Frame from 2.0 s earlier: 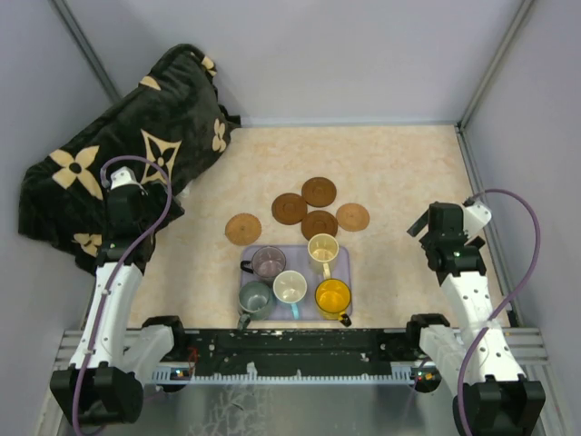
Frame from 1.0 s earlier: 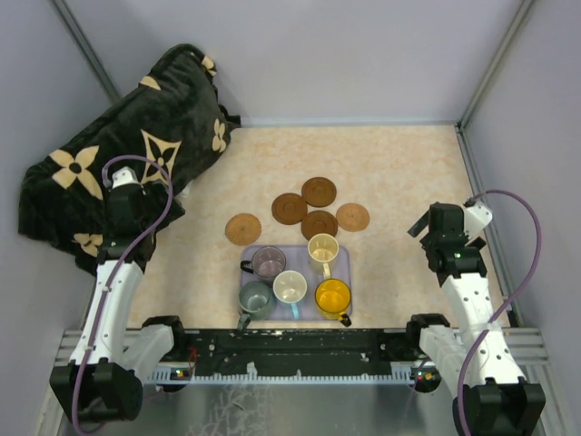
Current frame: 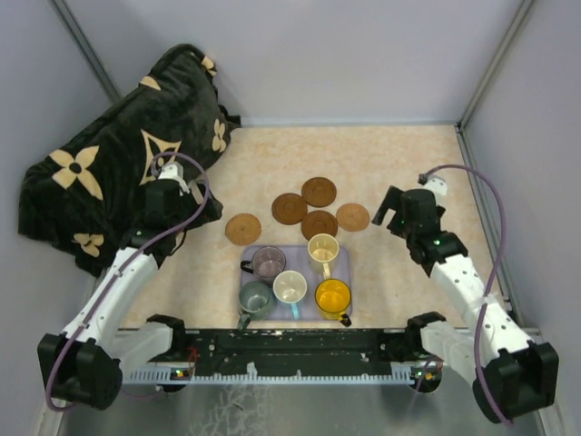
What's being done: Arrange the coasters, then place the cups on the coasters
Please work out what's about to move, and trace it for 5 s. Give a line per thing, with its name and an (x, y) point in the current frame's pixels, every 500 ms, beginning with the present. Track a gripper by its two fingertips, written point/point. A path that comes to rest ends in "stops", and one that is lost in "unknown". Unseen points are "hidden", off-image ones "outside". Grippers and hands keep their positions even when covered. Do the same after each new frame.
dark brown wooden coaster: (319, 192) (319, 192) (319, 192) (319, 192) (319, 192) (330, 193) (362, 193) (386, 207) (393, 213) (395, 213) hidden
robot's left gripper: (191, 214)/(219, 204) (208, 205)/(236, 197) (212, 199)/(239, 191) (211, 201)/(237, 192) (207, 202)/(234, 193) (206, 204)/(233, 194) (207, 204)/(234, 194) (209, 205)/(235, 196) (210, 207)/(237, 198) (210, 206)/(236, 196) (209, 211)/(235, 202)
robot's right gripper: (380, 212)/(411, 224) (349, 186)/(380, 192) (340, 179)/(359, 180) (333, 179)/(339, 179) (315, 191)/(321, 191) (321, 193)/(326, 193) (364, 191)/(368, 193) (386, 206)/(391, 207) (393, 213)/(398, 215) (388, 187)/(393, 188) (346, 208)/(351, 208)

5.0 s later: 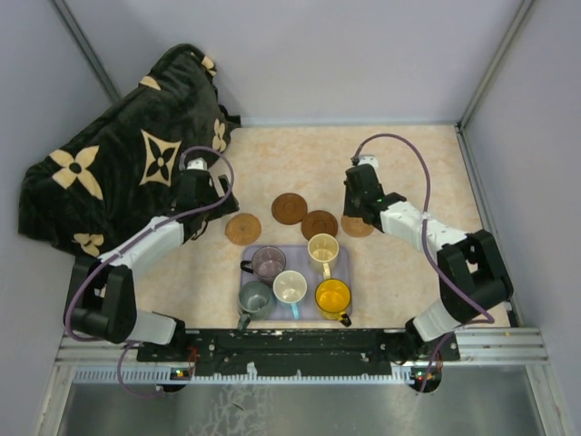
dark brown wooden coaster: (290, 209) (290, 209) (290, 209) (289, 208) (287, 207) (285, 206) (285, 206) (281, 207) (276, 207) (270, 207) (270, 207)
dark brown wooden coaster: (320, 226) (320, 226) (320, 226) (320, 224) (320, 218) (320, 213) (320, 204) (316, 203) (310, 205) (306, 207) (304, 208)
light tan woven coaster: (243, 229) (243, 229) (243, 229) (241, 226) (234, 220) (228, 215) stops
robot's left gripper: (209, 211)/(235, 201) (214, 222)/(240, 214) (218, 236)/(245, 230) (214, 229)/(242, 222) (202, 223)/(228, 213) (201, 223)/(227, 213) (202, 223)/(228, 213) (203, 223)/(228, 213) (204, 221)/(230, 211) stops
robot's right gripper: (347, 207)/(352, 207) (315, 218)/(319, 217) (309, 223)/(314, 222) (309, 227)/(314, 226) (307, 217)/(312, 217) (313, 206)/(318, 206) (312, 197)/(317, 197) (307, 200)/(311, 200) (299, 204)/(304, 204) (294, 207)/(299, 206) (293, 208)/(298, 207)

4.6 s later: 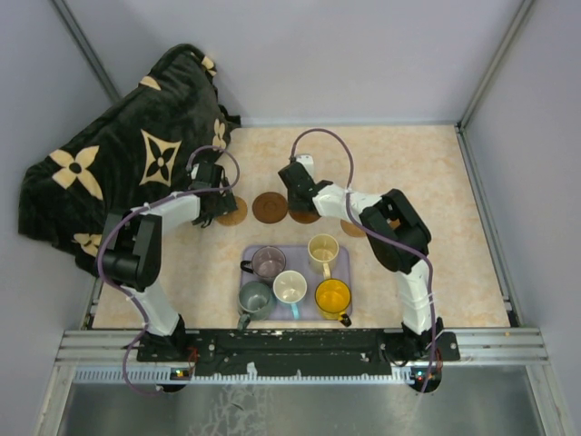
robot's left gripper: (205, 219)/(231, 209) (205, 218)/(231, 209) (205, 219)/(231, 209) (205, 219)/(231, 209) (205, 219)/(231, 209) (205, 219)/(231, 209) (205, 218)/(231, 209) (205, 218)/(231, 209) (202, 207)/(229, 197) (196, 208)/(223, 196) (194, 205)/(222, 195)
robot's right gripper: (293, 207)/(298, 207) (293, 208)/(298, 207) (295, 207)/(300, 207) (300, 205)/(305, 205) (305, 205)/(310, 206) (308, 205)/(313, 206) (311, 206)/(315, 206) (308, 206)/(313, 206) (322, 194)/(328, 194) (352, 224)/(358, 224) (358, 225)/(364, 226)

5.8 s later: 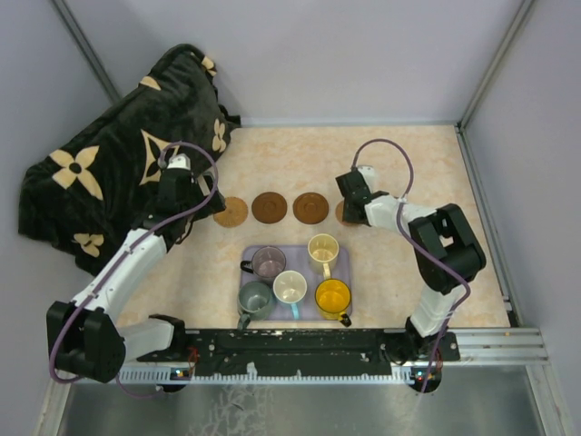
robot's left gripper: (194, 208)/(222, 199) (194, 210)/(222, 201) (195, 211)/(223, 202) (196, 207)/(225, 200) (199, 223)/(227, 216) (198, 223)/(226, 217) (198, 222)/(226, 215) (198, 222)/(226, 216) (194, 212)/(222, 205) (199, 213)/(226, 207) (191, 223)/(219, 217)
robot's right gripper: (350, 217)/(357, 217) (350, 217)/(358, 217) (350, 200)/(361, 201) (361, 184)/(374, 185) (357, 206)/(365, 207) (351, 212)/(359, 213) (353, 213)/(360, 214) (353, 211)/(361, 212) (357, 184)/(367, 185) (391, 203)/(417, 212) (404, 223)/(439, 238)

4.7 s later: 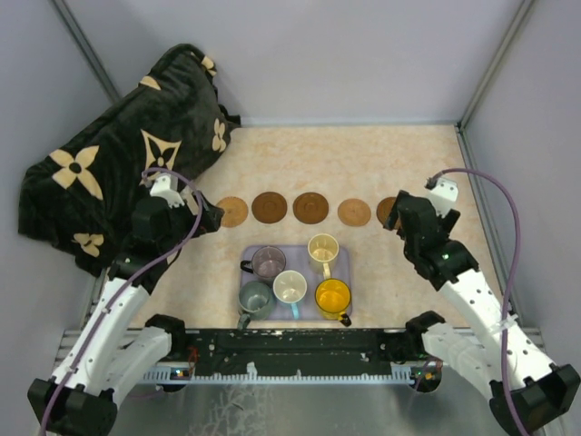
robot's left gripper: (194, 216)/(222, 210) (192, 228)/(219, 222) (197, 233)/(223, 227) (198, 235)/(224, 228) stops
robot's right gripper: (398, 213)/(430, 226) (403, 230)/(438, 244) (389, 241)/(422, 254) (358, 254)/(394, 258) (326, 252)/(355, 252) (315, 261)/(337, 259) (316, 269)/(336, 268) (321, 271)/(337, 270) (321, 271)/(333, 270) (325, 270)/(329, 270) (332, 248)/(337, 247)

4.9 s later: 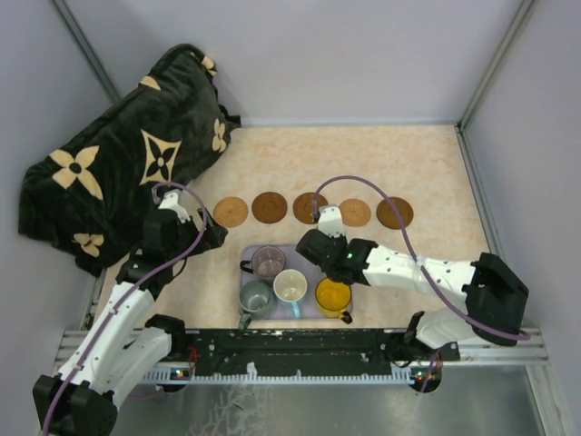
robot's right gripper: (330, 255)/(335, 254) (368, 214)/(372, 214) (399, 212)/(403, 213) (398, 211)/(403, 211) (395, 212)/(399, 212) (398, 212)/(402, 212) (400, 214)/(404, 214) stops

